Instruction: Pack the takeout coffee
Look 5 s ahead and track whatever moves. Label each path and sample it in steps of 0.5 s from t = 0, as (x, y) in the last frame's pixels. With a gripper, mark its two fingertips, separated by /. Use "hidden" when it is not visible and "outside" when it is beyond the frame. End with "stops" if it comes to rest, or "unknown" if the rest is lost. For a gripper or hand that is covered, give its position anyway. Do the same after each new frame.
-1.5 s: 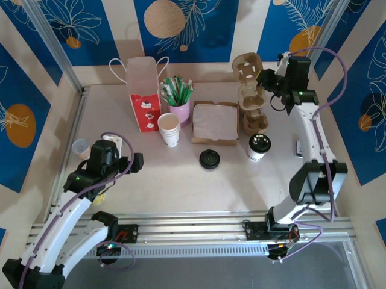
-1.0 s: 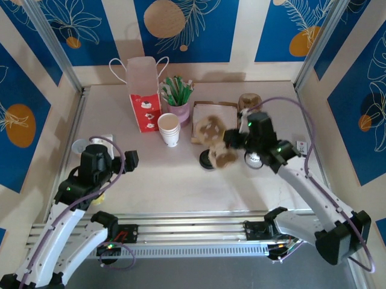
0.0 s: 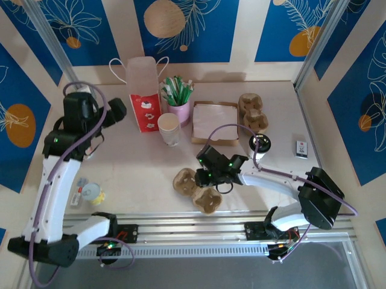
red and white paper bag: (144, 95) (144, 95) (144, 95) (137, 100) (121, 125) (119, 138) (121, 149) (124, 160) (118, 166) (116, 166) (112, 167)
robot's left gripper: (96, 117)/(119, 105) (100, 85)/(118, 72) (110, 74)/(118, 69) (111, 82)/(111, 82) (102, 102)/(102, 101) (96, 113)/(96, 113) (104, 137)/(104, 137) (109, 146)/(109, 146) (102, 155)/(106, 151) (93, 162)/(101, 153) (56, 140)/(79, 132)
robot's right gripper: (198, 181)/(202, 180) (196, 181)/(208, 178) (200, 178)/(213, 173) (199, 177)/(212, 173) (190, 183)/(204, 176) (189, 186)/(204, 180) (187, 186)/(205, 180) (189, 189)/(207, 187) stops

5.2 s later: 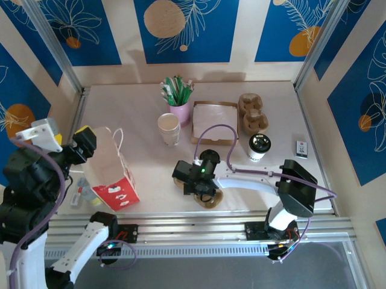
red and white paper bag: (109, 169) (109, 169) (109, 169) (113, 168) (121, 167) (129, 170) (133, 170) (135, 167) stops
robot's left gripper: (61, 133)/(87, 126) (41, 138)/(69, 128) (43, 144)/(70, 133) (43, 143)/(70, 133) (45, 142)/(72, 131) (56, 137)/(86, 131) (82, 155)/(110, 154) (88, 170)/(111, 168) (91, 164)/(105, 163) (99, 167)/(99, 167) (98, 167)/(98, 167)
robot's right gripper: (191, 189)/(207, 188) (157, 177)/(176, 173) (123, 175)/(141, 169) (129, 171)/(134, 168) (145, 158)/(145, 158) (152, 152)/(152, 151) (154, 148)/(154, 148) (157, 145)/(157, 145) (156, 146)/(156, 146) (155, 148)/(155, 148) (158, 144)/(172, 131)

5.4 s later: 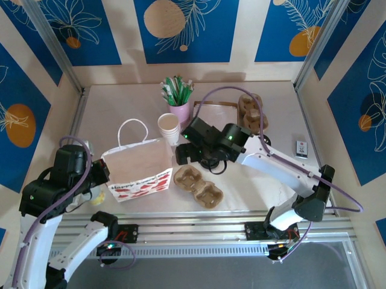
brown pulp cup carrier: (198, 187) (198, 187) (198, 187) (199, 187) (206, 179) (215, 169) (212, 157) (168, 141) (145, 150) (147, 158) (147, 161)
red and white paper bag: (138, 169) (138, 169) (139, 169) (139, 168) (142, 167) (145, 166) stops
robot's left gripper: (106, 168)/(106, 168) (108, 172)/(108, 172) (108, 172)/(108, 172) (109, 171)/(109, 171) (109, 171)/(109, 171) (112, 168)/(112, 168) (118, 165)/(118, 165) (120, 163)/(120, 163) (119, 162)/(119, 162) (118, 162)/(118, 162) (117, 165)/(117, 165)
robot's right gripper: (182, 156)/(207, 152) (193, 173)/(213, 180) (191, 182)/(207, 190) (194, 185)/(206, 192) (198, 187)/(204, 190) (214, 182)/(218, 183) (219, 155)/(224, 155) (157, 139)/(163, 137) (145, 152)/(150, 149) (149, 159)/(154, 157) (148, 164)/(153, 162)

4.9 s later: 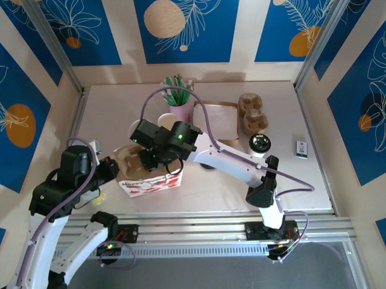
brown pulp cup carrier: (147, 161) (148, 162) (148, 164) (149, 168) (152, 172) (154, 175) (156, 175) (156, 175) (156, 175) hidden hidden
red and white paper bag: (148, 165) (148, 166) (148, 167) (147, 169) (148, 170) (149, 172) (150, 170) (150, 170) (151, 170) (153, 168) (156, 165)
robot's left gripper: (117, 164)/(117, 164) (117, 165)/(117, 165) (117, 166)/(117, 166) (117, 168)/(117, 168) (118, 168)/(118, 168) (118, 168)/(118, 168) (119, 168)/(119, 168) (120, 168)/(120, 168) (121, 167)/(121, 167) (123, 166)/(123, 166) (126, 161)/(126, 161)
robot's right gripper: (148, 163)/(153, 161) (150, 164)/(154, 162) (150, 166)/(155, 164) (149, 172)/(153, 170) (155, 173)/(159, 171) (153, 179)/(157, 177) (155, 178)/(161, 176) (154, 180)/(161, 177) (149, 181)/(166, 174) (140, 170)/(165, 158) (205, 138)/(232, 134)

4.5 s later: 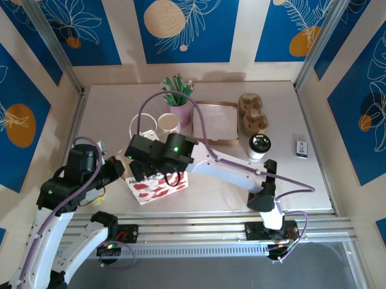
red and white paper bag: (153, 168) (156, 165) (158, 162) (160, 160) (160, 160) (159, 162) (159, 162) (159, 162) (159, 162) (160, 161) (161, 160)
white coffee cup with black lid: (258, 148) (258, 148) (258, 148) (258, 148) (258, 148) (258, 148) (258, 148) (257, 148) (255, 146) (239, 133) (204, 134)
robot's left gripper: (123, 166)/(123, 166) (126, 161)/(126, 161) (130, 157)/(130, 157) (129, 156)/(129, 156) (129, 156)/(129, 156) (127, 156)/(127, 156) (127, 156)/(127, 156) (127, 156)/(127, 156) (127, 156)/(127, 156) (128, 156)/(128, 156) (130, 152)/(130, 152)
robot's right gripper: (140, 169)/(165, 157) (207, 138)/(234, 134) (252, 143)/(275, 153) (251, 141)/(273, 151) (250, 144)/(271, 152) (249, 143)/(270, 151) (249, 144)/(270, 151) (248, 144)/(268, 150) (247, 144)/(266, 149) (229, 132)/(250, 133) (191, 132)/(214, 125)

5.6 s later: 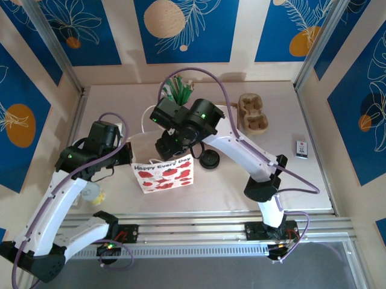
white coffee cup with black lid: (175, 149) (174, 150) (173, 153) (169, 155) (170, 156) (172, 156) (176, 154) (177, 155) (177, 155) hidden hidden
robot's right gripper: (167, 151)/(186, 139) (165, 154)/(183, 142) (168, 155)/(185, 144) (161, 158)/(178, 145) (160, 163)/(177, 150) (164, 162)/(180, 150) (172, 159)/(188, 146) (173, 160)/(189, 148) (173, 162)/(189, 150) (175, 166)/(191, 155) (173, 168)/(189, 156)

